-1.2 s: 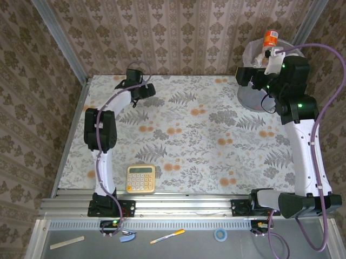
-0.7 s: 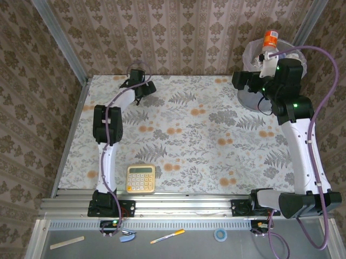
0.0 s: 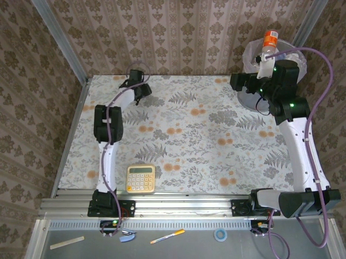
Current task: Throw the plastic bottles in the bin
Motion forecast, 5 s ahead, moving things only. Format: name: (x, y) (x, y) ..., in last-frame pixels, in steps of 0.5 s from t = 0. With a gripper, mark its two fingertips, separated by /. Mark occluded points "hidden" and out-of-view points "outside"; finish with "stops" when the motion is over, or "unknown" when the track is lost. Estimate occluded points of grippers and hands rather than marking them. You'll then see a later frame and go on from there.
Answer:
clear bottle with blue label: hidden hidden hidden (212, 107) (214, 108) (222, 102) (259, 68) (295, 35) (274, 22) (256, 58) (256, 58)
robot's left gripper: (139, 94)/(147, 91) (153, 97)/(161, 97) (193, 106)/(199, 112) (206, 112)/(211, 119) (206, 109)/(212, 118) (201, 105)/(212, 121) (176, 105)/(189, 119) (165, 106)/(179, 117) (161, 107)/(175, 116) (159, 113)/(173, 121) (151, 112)/(167, 119)
robot's right gripper: (234, 75)/(256, 73) (228, 79)/(246, 81) (214, 91)/(228, 96) (211, 93)/(223, 98) (212, 94)/(220, 98) (216, 94)/(225, 97) (282, 48)/(300, 50) (298, 27)/(319, 31) outside/(308, 2) (268, 25)/(294, 30) (270, 34)/(298, 38)

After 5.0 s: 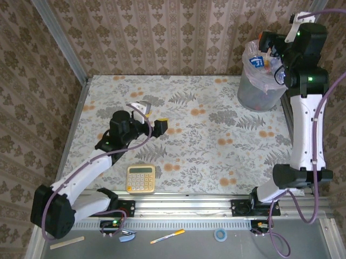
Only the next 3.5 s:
robot's left gripper: (151, 112)/(167, 119) (125, 118)/(145, 123) (105, 132)/(127, 131) (98, 131)/(119, 128) (101, 128)/(120, 127) (106, 125)/(124, 126) (106, 120)/(125, 122) (107, 122)/(125, 123)
robot's right gripper: (270, 34)/(298, 38) (264, 67)/(290, 71) (243, 116)/(264, 119) (244, 123)/(265, 125) (241, 122)/(261, 125) (239, 120)/(259, 121) (235, 120)/(254, 122) (235, 120)/(254, 122)

